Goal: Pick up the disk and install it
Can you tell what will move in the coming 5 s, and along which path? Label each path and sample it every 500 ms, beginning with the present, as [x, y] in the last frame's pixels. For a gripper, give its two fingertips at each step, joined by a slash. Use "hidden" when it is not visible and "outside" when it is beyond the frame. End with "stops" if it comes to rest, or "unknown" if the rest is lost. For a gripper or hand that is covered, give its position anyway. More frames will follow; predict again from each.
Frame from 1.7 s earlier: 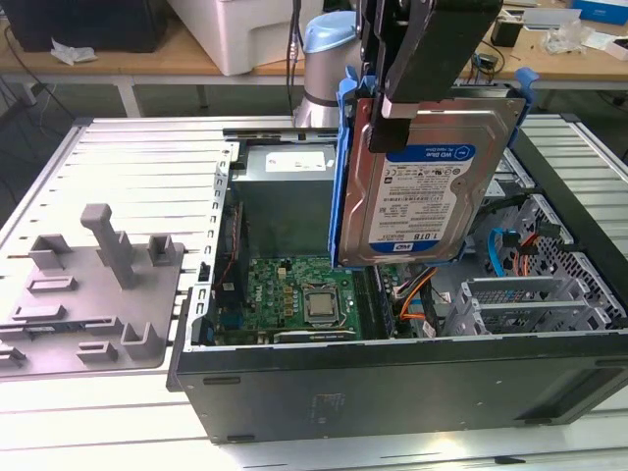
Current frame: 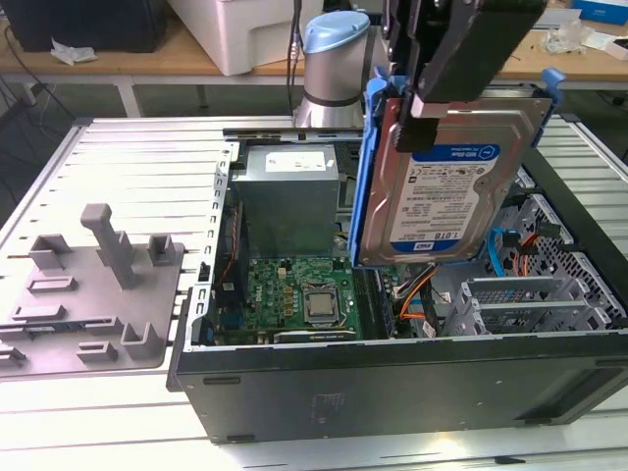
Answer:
hard disk in blue caddy: [449, 178] [467, 177] [484, 177] [507, 175] [530, 174] [549, 173] [567, 172] [585, 172] [599, 172] [603, 173] [604, 174]
gripper: [400, 124]/[411, 146] [417, 123]/[430, 146] [439, 123]/[454, 145] [461, 122]/[477, 144] [491, 120]/[509, 142] [509, 119]/[528, 141] [532, 119]/[552, 141] [549, 118]/[570, 141] [565, 119]/[586, 141] stops

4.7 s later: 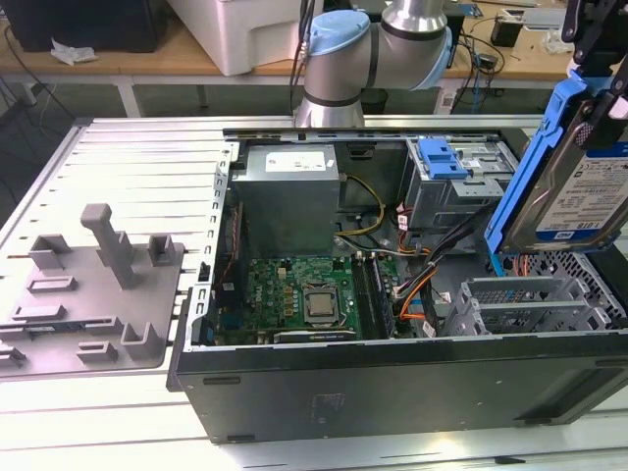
hard disk in blue caddy: [604, 174] [604, 174] [604, 175] [602, 177] [601, 180] [599, 182] [598, 185] [596, 188] [595, 191] [594, 194] [592, 197]
gripper: [568, 119]/[590, 141] [568, 120]/[590, 142] [568, 121]/[588, 143] [566, 123]/[587, 145] [565, 125]/[585, 147] [563, 129]/[583, 151] [563, 132]/[584, 155] [563, 136]/[583, 160] [561, 139]/[580, 163] [559, 142]/[579, 166] [558, 146]/[578, 169]

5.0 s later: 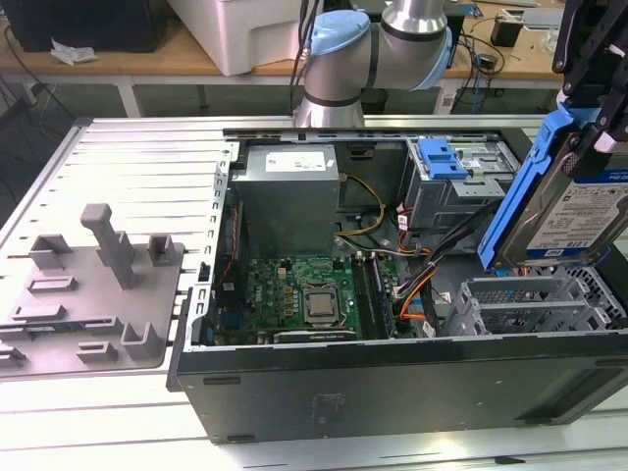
hard disk in blue caddy: [592, 197] [590, 199] [589, 201] [588, 203] [586, 206] [585, 210] [584, 212] [583, 215] [582, 218] [581, 220] [579, 222]
gripper: [558, 146]/[578, 169] [557, 149]/[576, 173] [556, 151]/[575, 175] [555, 154]/[574, 178] [554, 158]/[572, 182] [553, 160]/[571, 184] [553, 163]/[571, 188] [551, 167]/[569, 191] [551, 170]/[568, 194] [550, 173]/[568, 197] [549, 175]/[567, 199]

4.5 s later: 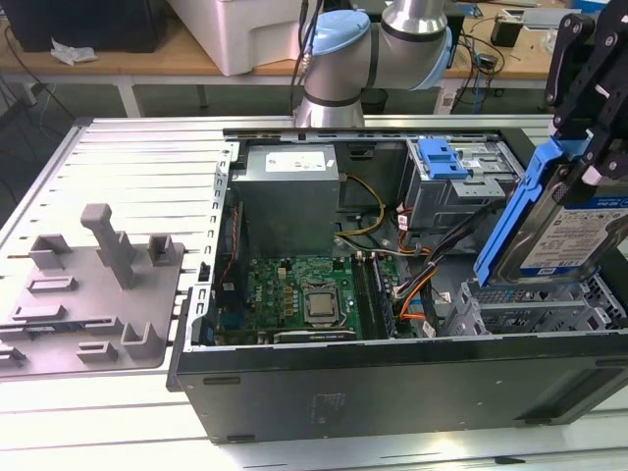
hard disk in blue caddy: [581, 220] [579, 222] [578, 224] [577, 227] [576, 228] [575, 230] [575, 231] stops
gripper: [550, 173]/[568, 197] [549, 175]/[567, 199] [547, 177]/[565, 202] [546, 180]/[563, 204] [546, 182]/[563, 206] [545, 184]/[563, 208] [545, 185]/[562, 209] stops

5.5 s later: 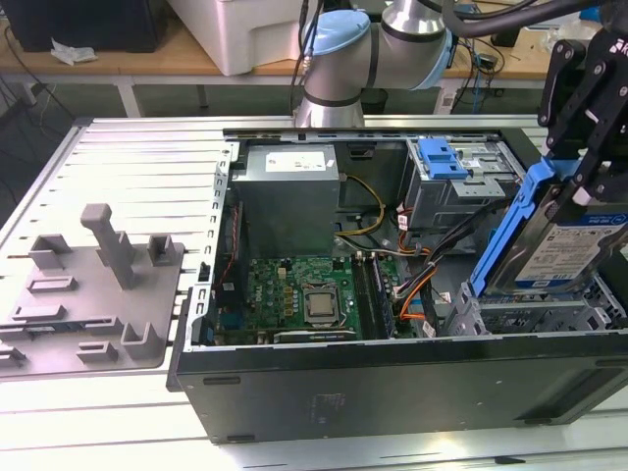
gripper: [544, 190]/[560, 214] [544, 190]/[560, 215] [543, 191]/[559, 216] [542, 193]/[558, 217] [541, 194]/[557, 219] [541, 196]/[556, 221] [540, 198]/[555, 222] [538, 200]/[554, 224] stops

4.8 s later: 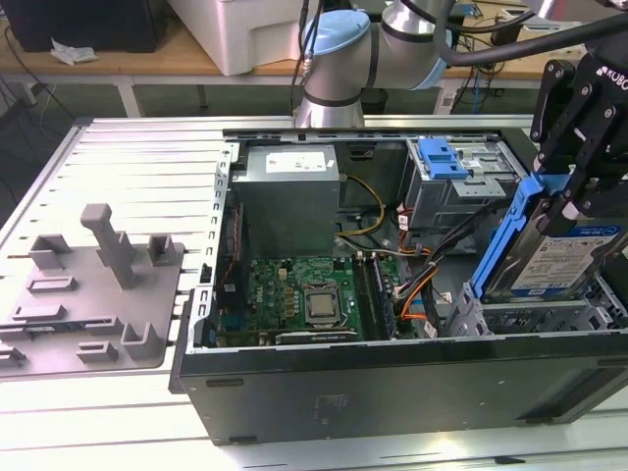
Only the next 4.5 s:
hard disk in blue caddy: [567, 246] [568, 245] [570, 241] [572, 239] [573, 237] stops
gripper: [536, 203]/[552, 227] [538, 200]/[553, 225] [540, 196]/[556, 221] [542, 194]/[557, 218] [543, 191]/[559, 215] stops

